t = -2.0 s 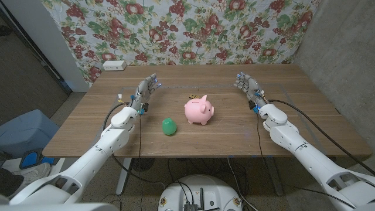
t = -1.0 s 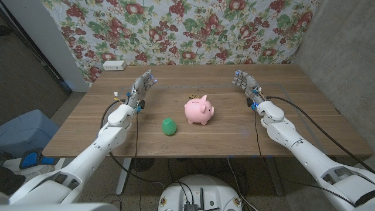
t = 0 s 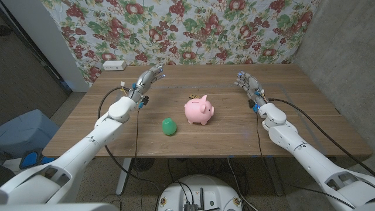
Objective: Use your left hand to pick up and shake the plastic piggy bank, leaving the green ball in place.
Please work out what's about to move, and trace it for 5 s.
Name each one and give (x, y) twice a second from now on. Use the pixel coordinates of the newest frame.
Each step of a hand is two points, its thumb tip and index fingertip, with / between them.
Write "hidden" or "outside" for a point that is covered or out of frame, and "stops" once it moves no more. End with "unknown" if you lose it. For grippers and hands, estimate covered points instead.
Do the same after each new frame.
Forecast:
left robot hand: (165, 76)/(162, 66) (170, 74)/(169, 66) (174, 73)/(175, 66) (179, 72)/(180, 65) (185, 74)/(185, 66) (189, 77)/(191, 67) (194, 83)/(196, 70) (197, 90)/(200, 73) (198, 96)/(201, 77) (198, 100)/(201, 81) (198, 103)/(200, 85)
right robot hand: (234, 83)/(237, 75) (235, 83)/(238, 76) (235, 83)/(238, 76) (235, 84)/(239, 76) (236, 84)/(240, 77) (238, 85)/(242, 77) (240, 86)/(244, 78) (243, 87)/(247, 80) (244, 88)/(248, 81) stops

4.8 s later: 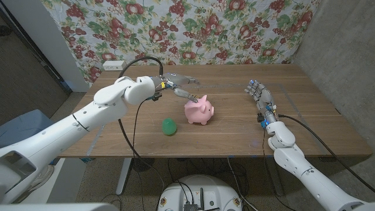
left robot hand: (198, 102)/(200, 84) (197, 105)/(199, 87) (198, 108)/(199, 89) (199, 111)/(200, 92) (200, 113)/(200, 95) (200, 116)/(201, 96) (201, 118)/(202, 97) (202, 120)/(203, 98) (202, 121)/(204, 98) (201, 122)/(204, 98) (201, 124)/(204, 99)
right robot hand: (244, 90)/(249, 83) (245, 91)/(250, 84) (246, 91)/(250, 84) (247, 92)/(251, 85) (248, 93)/(253, 86) (249, 93)/(254, 87) (250, 94)/(255, 87) stops

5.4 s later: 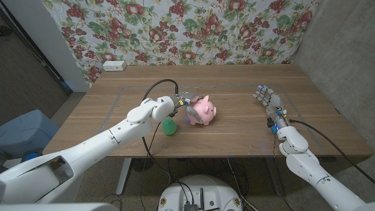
pink plastic piggy bank: (201, 111) (201, 108) (201, 104) (202, 99) (201, 92) (200, 87) (198, 82) (196, 79) (194, 75) (191, 71) (184, 62)
left robot hand: (202, 123)/(203, 97) (203, 119)/(203, 94) (203, 116)/(203, 90) (204, 111)/(201, 85) (206, 104)/(198, 79) (205, 98)/(194, 73) (205, 92)/(189, 69) (203, 88)/(185, 68) (201, 85)/(180, 67) (199, 79)/(176, 64) (193, 70)/(167, 60)
right robot hand: (253, 96)/(257, 88) (252, 95)/(256, 88) (251, 94)/(255, 87) (250, 93)/(255, 87) (249, 92)/(254, 86) (249, 91)/(253, 85) (248, 90)/(252, 84) stops

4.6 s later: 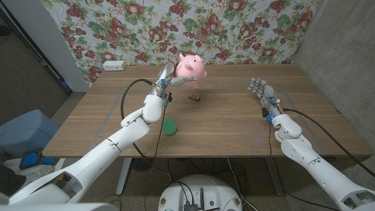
pink plastic piggy bank: (190, 70) (182, 60) (174, 53) (177, 55) (182, 61) (186, 69) (185, 71) (183, 65) (175, 54) (172, 51) (177, 55)
left robot hand: (198, 78)/(175, 63) (191, 68)/(165, 59) (185, 62)/(156, 56) (187, 63)/(159, 57) (191, 69)/(165, 59) (194, 76)/(170, 63) (194, 78)/(170, 64) (192, 73)/(167, 60) (186, 63)/(157, 55) (183, 60)/(153, 55) (187, 64)/(159, 56)

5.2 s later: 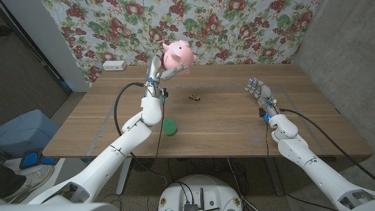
pink plastic piggy bank: (179, 57) (185, 68) (186, 72) (185, 69) (179, 60) (174, 54) (173, 54) (178, 61) (184, 69) (186, 71) (184, 65)
left robot hand: (189, 66)/(162, 56) (194, 74)/(169, 60) (194, 78)/(171, 62) (193, 75)/(169, 60) (189, 67)/(162, 56) (184, 62)/(156, 55) (184, 62)/(155, 55) (188, 69)/(162, 58) (192, 75)/(168, 60) (194, 77)/(171, 61) (192, 72)/(167, 58)

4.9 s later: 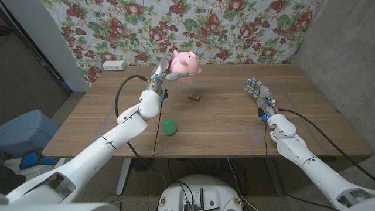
pink plastic piggy bank: (185, 67) (180, 57) (176, 55) (179, 60) (182, 67) (184, 72) (183, 67) (180, 61) (175, 55) (174, 54) (178, 58)
left robot hand: (193, 74)/(169, 59) (188, 66)/(162, 55) (186, 63)/(158, 54) (188, 68)/(162, 56) (190, 73)/(167, 59) (192, 79)/(170, 62) (191, 75)/(168, 60) (188, 69)/(163, 57) (184, 63)/(156, 55) (184, 62)/(156, 55) (186, 67)/(161, 56)

